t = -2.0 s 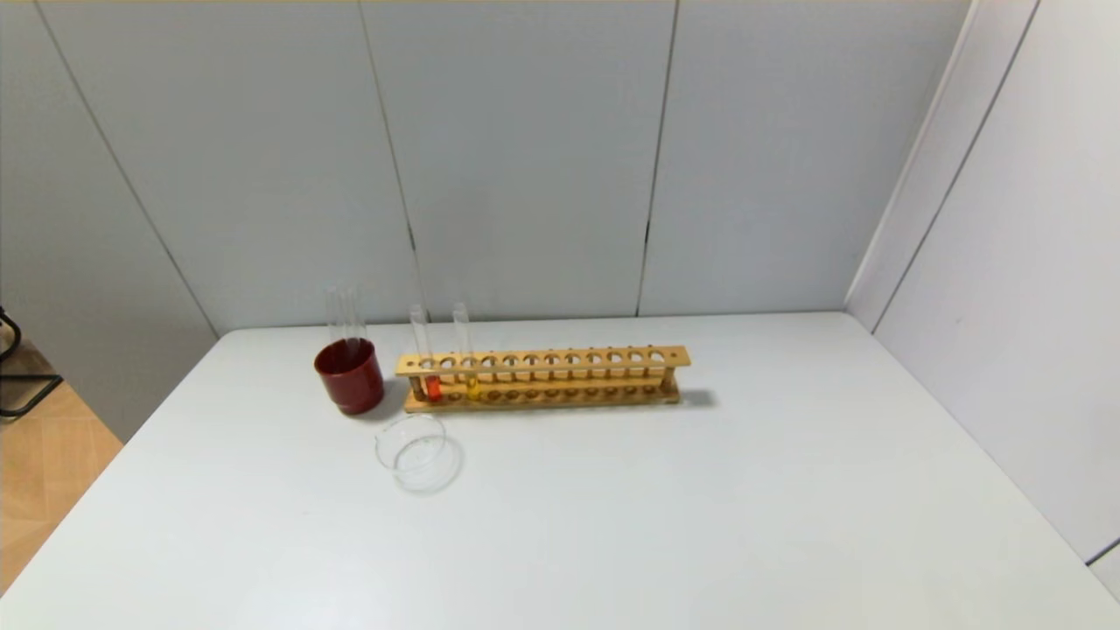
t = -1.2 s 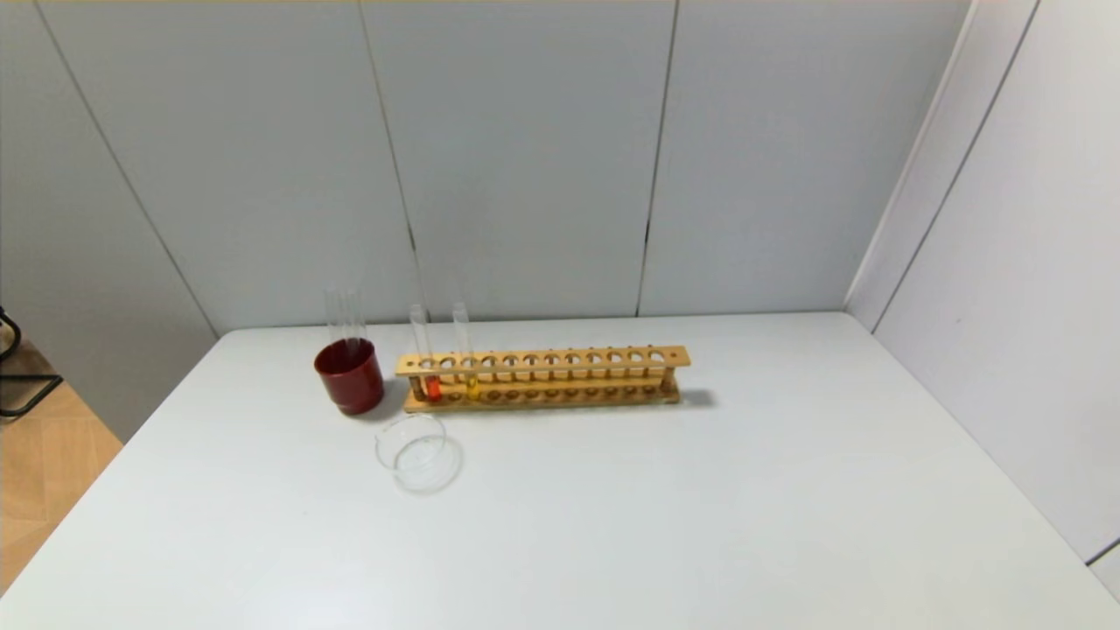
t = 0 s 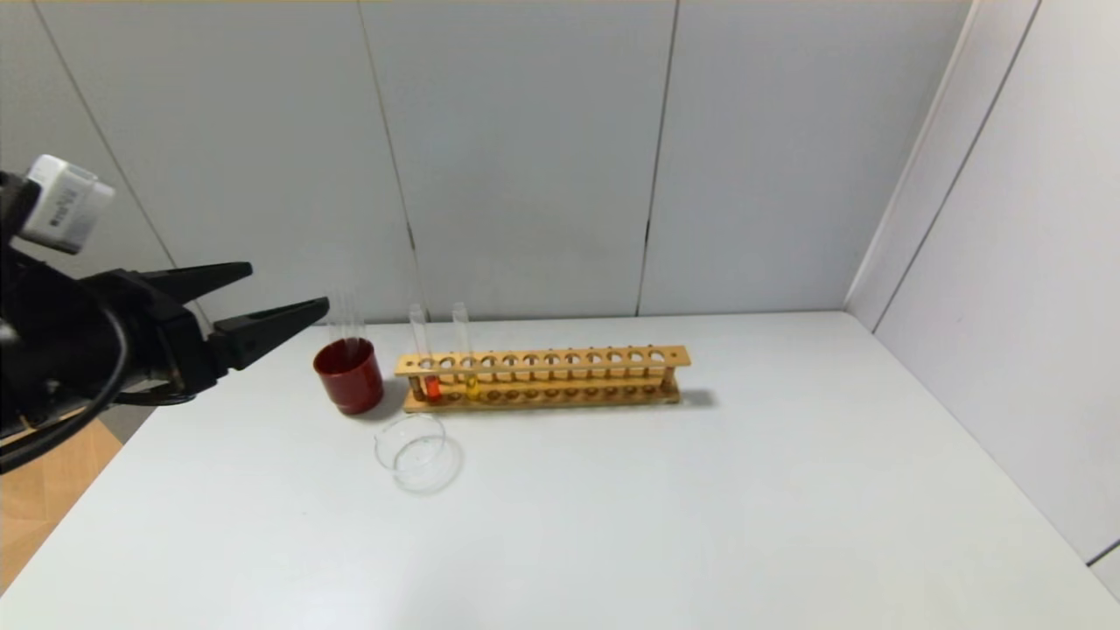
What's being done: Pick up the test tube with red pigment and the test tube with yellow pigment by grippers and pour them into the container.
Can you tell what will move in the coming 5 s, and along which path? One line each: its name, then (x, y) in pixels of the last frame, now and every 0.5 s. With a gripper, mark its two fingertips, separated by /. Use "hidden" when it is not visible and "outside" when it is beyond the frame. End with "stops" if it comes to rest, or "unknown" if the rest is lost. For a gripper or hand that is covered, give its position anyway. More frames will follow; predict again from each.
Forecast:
test tube with red pigment: (425, 352) (425, 352) (425, 352) (425, 352) (425, 352) (425, 351) (423, 344) (421, 337) (365, 316) (283, 289) (231, 329)
robot's left gripper: (252, 267)/(323, 295) (326, 289)/(387, 315) (359, 315)/(415, 339) (375, 323)/(428, 344) (391, 327)/(443, 347) (404, 328)/(445, 344) (423, 336)/(431, 339) (423, 327)/(431, 330) (396, 242)/(405, 245) (292, 227)/(303, 233) (225, 320)/(237, 331)

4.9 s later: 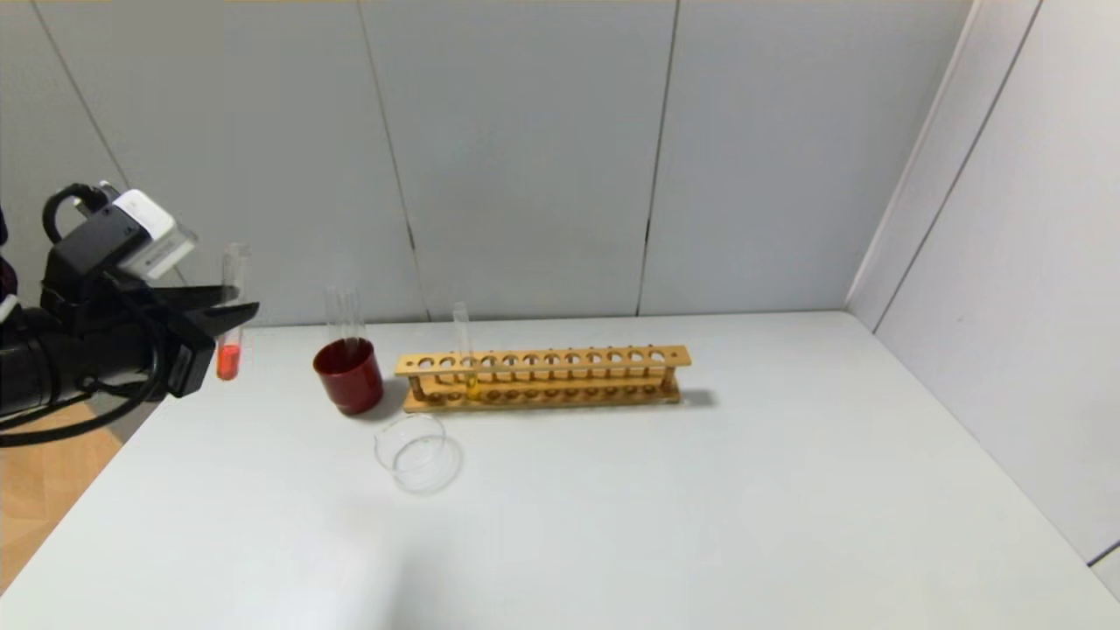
test tube with red pigment: (233, 311) (230, 375) (260, 407) (295, 418) (321, 418) (329, 418) (336, 417) (341, 415) (344, 410) stops
robot's left gripper: (232, 294)/(244, 303) (246, 364)/(254, 377) (279, 400)/(283, 412) (308, 396)/(310, 408) (323, 402)/(324, 414) (329, 405)/(329, 417) (334, 401)/(333, 413) (335, 401)/(334, 413) (341, 397)/(339, 408) (349, 392)/(346, 404) (354, 392)/(350, 404)

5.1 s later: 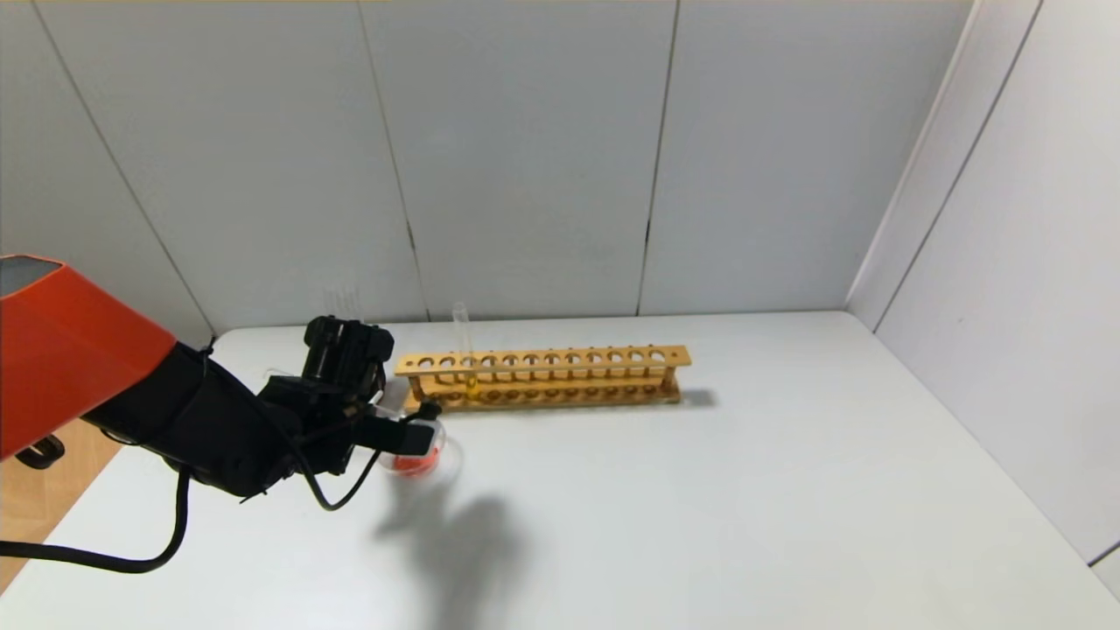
test tube with red pigment: (343, 403) (338, 401) (324, 383) (289, 322) (289, 292) (311, 295) (321, 309) (335, 335) (339, 345) stops
robot's left gripper: (355, 393)/(351, 404) (350, 393)/(346, 404) (319, 357)/(322, 370) (267, 283)/(283, 288) (279, 261)/(293, 261) (303, 272)/(315, 271) (312, 290)/(325, 289) (288, 293)/(343, 289) (299, 262)/(374, 266) (384, 335)/(433, 362) (419, 331)/(464, 362)

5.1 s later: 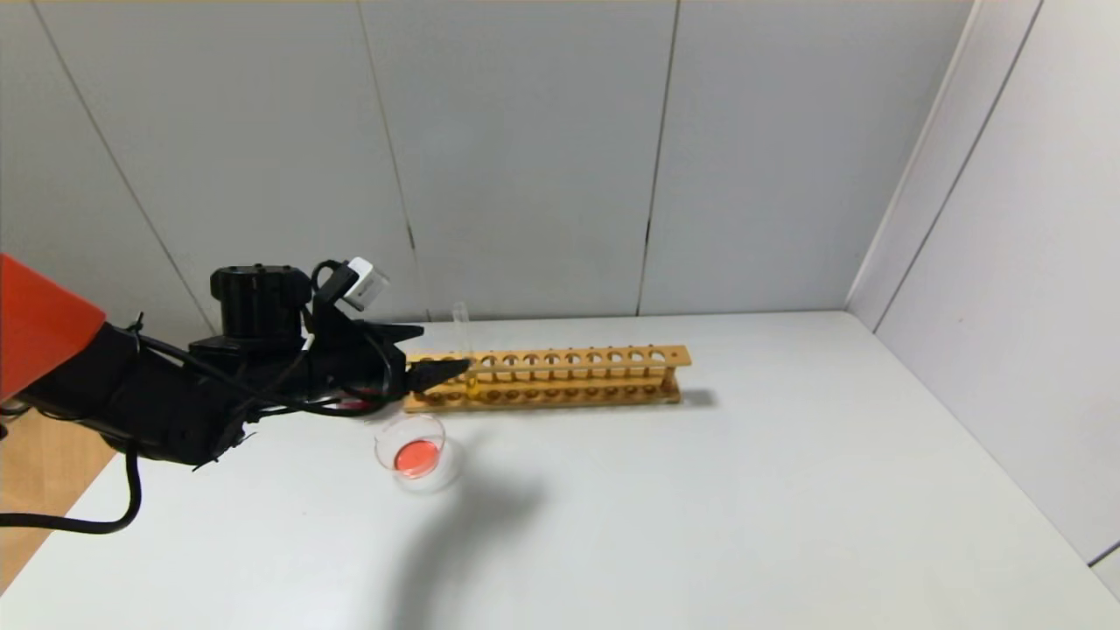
test tube with yellow pigment: (467, 352) (467, 352) (466, 352) (464, 346) (449, 307) (426, 253) (326, 295) (269, 352) (266, 397) (300, 401) (331, 406)
robot's left gripper: (422, 327)/(467, 356) (445, 319)/(490, 342) (456, 326)/(493, 344) (473, 326)/(481, 330) (465, 283)/(474, 286) (443, 198)/(453, 201) (339, 267)/(348, 276) (281, 336)/(286, 349) (296, 385)/(299, 398) (318, 386)/(319, 398) (335, 398)/(335, 411)

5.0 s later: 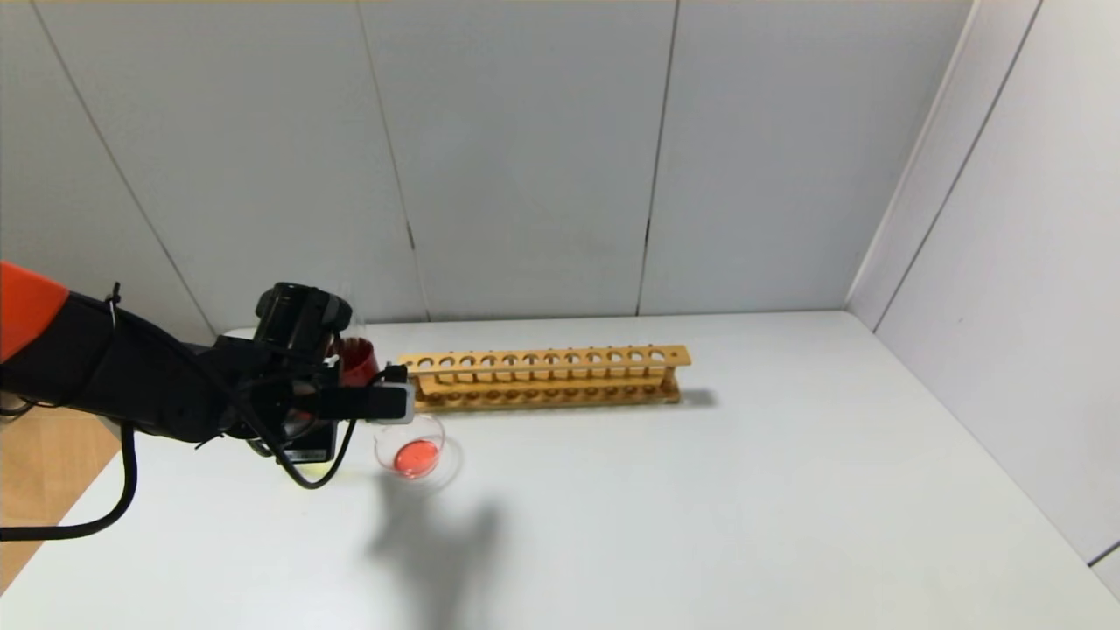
test tube with yellow pigment: (331, 406) (346, 409) (350, 409) (351, 408) (352, 405) (354, 403) (355, 401) (356, 400) (357, 398) (347, 365) (335, 322)
robot's left gripper: (335, 398)/(335, 411) (346, 406)/(345, 418) (349, 405)/(347, 417) (348, 403)/(346, 415) (353, 405)/(350, 417) (354, 401)/(351, 413) (352, 399)/(348, 411) (354, 400)/(349, 412) (354, 401)/(349, 412) (360, 355)/(364, 367) (324, 277)/(338, 281)

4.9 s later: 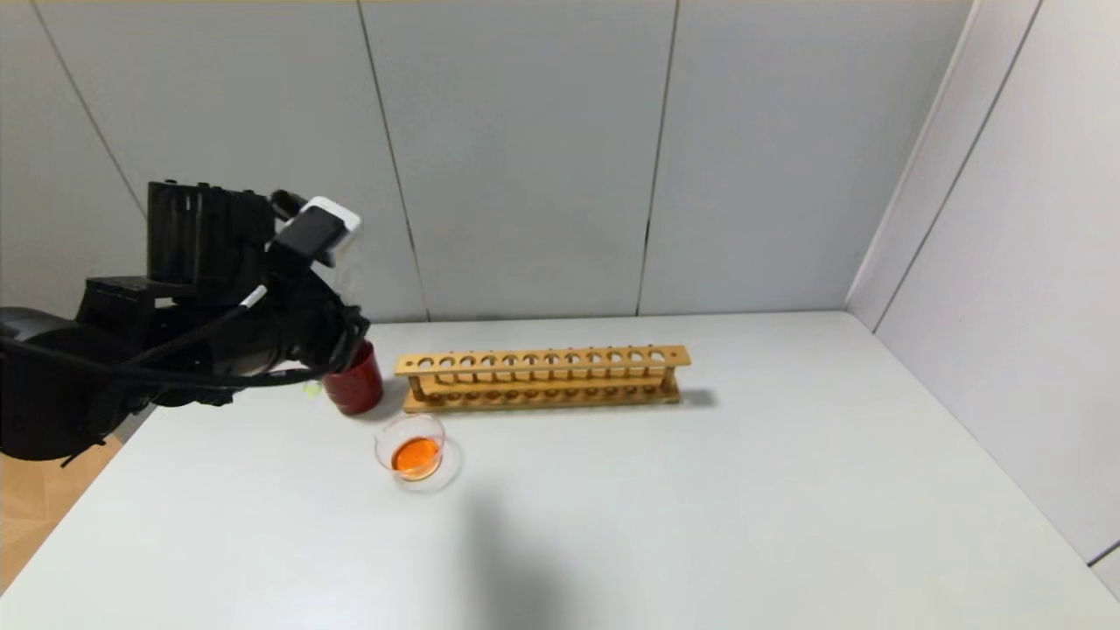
test tube with yellow pigment: (334, 326) (335, 312) (337, 308) (330, 297) (334, 308) (346, 331) (357, 352) stops
robot's left gripper: (337, 294)/(350, 301) (325, 260)/(338, 263) (341, 290)/(353, 294) (333, 276)/(345, 280) (335, 281)/(352, 287) (317, 279)/(376, 298) (234, 191)/(323, 211) outside/(47, 180) outside outside outside

